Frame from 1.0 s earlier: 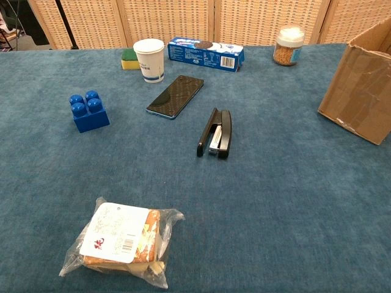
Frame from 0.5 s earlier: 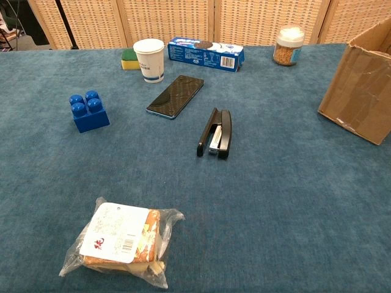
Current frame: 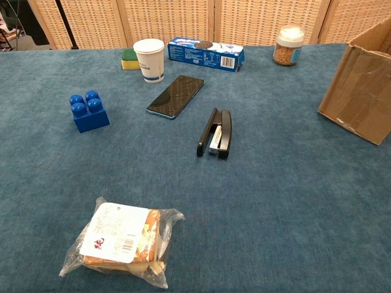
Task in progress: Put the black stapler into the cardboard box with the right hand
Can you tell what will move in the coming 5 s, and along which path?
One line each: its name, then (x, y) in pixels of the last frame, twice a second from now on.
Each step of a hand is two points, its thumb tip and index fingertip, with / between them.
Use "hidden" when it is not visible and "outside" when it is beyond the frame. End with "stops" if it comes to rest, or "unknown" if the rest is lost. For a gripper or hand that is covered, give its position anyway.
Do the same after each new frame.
black stapler: (216, 133) (216, 133) (216, 133) (219, 134) (235, 136) (217, 124) (260, 5) hidden (386, 34) (380, 49) hidden
five-fingered robot hand: outside (298, 117)/(232, 64) (271, 141)/(209, 114) (255, 142)/(198, 121) (253, 147)/(221, 139) (233, 139)/(204, 127) (276, 18)/(244, 1) outside outside (390, 24)/(368, 15) outside

